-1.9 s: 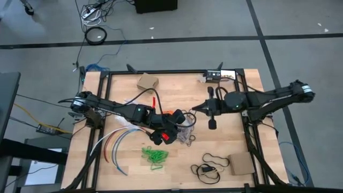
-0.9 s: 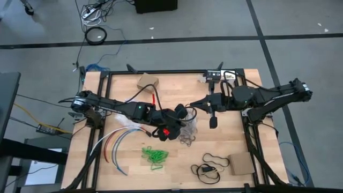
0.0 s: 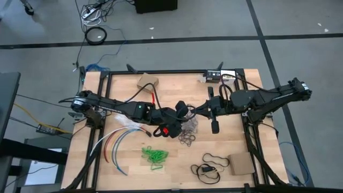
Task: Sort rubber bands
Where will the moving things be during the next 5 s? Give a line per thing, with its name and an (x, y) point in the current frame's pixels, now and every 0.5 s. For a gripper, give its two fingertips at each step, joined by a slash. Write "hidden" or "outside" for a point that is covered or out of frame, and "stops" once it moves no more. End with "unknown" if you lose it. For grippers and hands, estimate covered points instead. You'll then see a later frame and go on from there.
clear plastic bag: (189, 122) (188, 122) (187, 123) (185, 125) (184, 127) (182, 129) (184, 128) (185, 127) (188, 124) (191, 122) (191, 122)
black rubber band: hidden hidden hidden hidden hidden (184, 114) (187, 110) (190, 106) (190, 108) (190, 109) (192, 115)
robot's left gripper: (187, 120)/(187, 120) (188, 122)/(188, 122) (186, 122)/(186, 122) (179, 123)/(179, 123) (175, 128)/(175, 128) (173, 130)/(173, 130) (174, 130)/(174, 130) (180, 126)/(180, 126) (186, 125)/(186, 125) (191, 121)/(191, 121) (191, 121)/(191, 121)
robot's right gripper: (192, 112)/(192, 112) (195, 113)/(195, 113) (200, 117)/(200, 109) (196, 118)/(197, 111) (188, 116)/(189, 111) (186, 110)/(186, 110) (187, 106)/(187, 106) (195, 98)/(195, 98) (195, 97)/(195, 97) (192, 102)/(192, 102) (196, 114)/(196, 114)

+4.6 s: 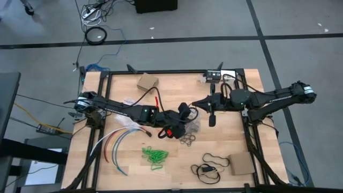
clear plastic bag: (191, 122) (191, 123) (189, 123) (188, 126) stops
black rubber band: (190, 109) (193, 117) hidden hidden hidden hidden hidden hidden hidden hidden hidden
black rubber band: (189, 138) (189, 138) (189, 138) (189, 138) (192, 134) (196, 129) (194, 115) (190, 114) (189, 119) (190, 121) (190, 122)
robot's left gripper: (191, 121)/(191, 121) (191, 122)/(191, 122) (186, 122)/(186, 122) (185, 125)/(185, 125) (184, 125)/(184, 125) (183, 126)/(183, 126) (185, 129)/(185, 129) (188, 127)/(188, 127) (189, 125)/(189, 125) (189, 124)/(189, 124) (184, 124)/(184, 124)
robot's right gripper: (193, 104)/(193, 104) (196, 117)/(196, 116) (202, 117)/(203, 107) (198, 133)/(197, 127) (194, 133)/(194, 129) (195, 129)/(195, 129) (196, 113)/(196, 113) (189, 113)/(189, 113) (189, 116)/(189, 116) (191, 123)/(191, 116) (199, 126)/(200, 117)

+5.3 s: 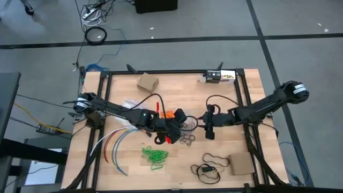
black rubber band: (191, 123) (191, 123) (192, 123) (190, 120) (189, 116) (189, 115) (190, 117) stops
robot's right gripper: (197, 125)/(197, 120) (191, 124)/(191, 119) (193, 120)/(193, 120) (197, 106)/(197, 106) (194, 103)/(194, 103) (187, 112)/(187, 112) (192, 118)/(192, 114) (198, 119)/(199, 111) (200, 123)/(201, 117) (196, 123)/(197, 118) (198, 121)/(198, 121)

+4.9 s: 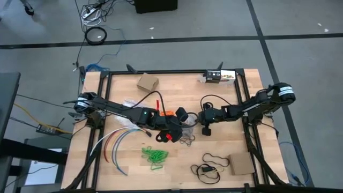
black rubber band: (192, 120) (191, 116) (190, 111) (189, 121) hidden hidden hidden hidden hidden hidden hidden
robot's right gripper: (197, 122)/(197, 122) (198, 110)/(198, 110) (193, 111)/(193, 111) (191, 117)/(191, 117) (194, 120)/(194, 120) (196, 125)/(195, 117) (199, 137)/(197, 128) (208, 139)/(206, 132) (194, 132)/(194, 126) (189, 128)/(188, 126) (194, 125)/(194, 125)

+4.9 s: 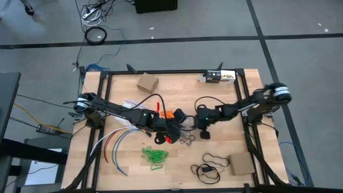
black rubber band: (191, 129) (195, 119) (199, 113) (199, 114) (194, 115) (193, 119) hidden hidden hidden hidden hidden
black rubber band: (187, 140) (187, 140) (187, 140) (187, 140) (187, 140) (187, 140) (187, 140) (187, 140) (187, 140) (186, 139) (193, 130)
robot's left gripper: (182, 126)/(182, 126) (184, 128)/(184, 128) (187, 129)/(187, 129) (191, 126)/(191, 126) (193, 125)/(193, 126) (193, 125)/(193, 125) (193, 124)/(193, 124) (189, 125)/(189, 125) (183, 127)/(183, 127) (180, 129)/(180, 129) (180, 129)/(180, 129)
robot's right gripper: (193, 128)/(193, 128) (197, 113)/(197, 113) (199, 106)/(199, 106) (201, 104)/(201, 104) (191, 106)/(191, 106) (192, 112)/(192, 112) (199, 123)/(198, 120) (206, 133)/(205, 125) (194, 138)/(194, 132) (189, 134)/(189, 132) (199, 123)/(199, 123)

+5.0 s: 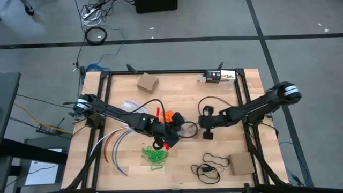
clear plastic bag: (182, 131) (182, 132) (182, 132) (182, 133) (182, 134) (182, 134) (183, 135) (186, 135) (189, 132) stops
black rubber band: (193, 130) (199, 102) (212, 134) (211, 134) (211, 133) (208, 130) (202, 119) (202, 106) (193, 118) (191, 127) hidden
robot's left gripper: (180, 129)/(180, 129) (182, 131)/(182, 131) (182, 131)/(182, 131) (182, 132)/(182, 132) (182, 133)/(182, 133) (182, 134)/(182, 134) (183, 135)/(183, 135) (184, 134)/(184, 134) (188, 132)/(188, 132) (191, 129)/(191, 129) (191, 128)/(191, 128)
robot's right gripper: (199, 123)/(199, 123) (205, 106)/(205, 106) (208, 122)/(208, 119) (206, 128)/(206, 123) (208, 129)/(208, 124) (208, 128)/(208, 128) (200, 114)/(200, 114) (204, 105)/(204, 105) (193, 114)/(193, 114) (193, 123)/(193, 123) (197, 129)/(196, 126)

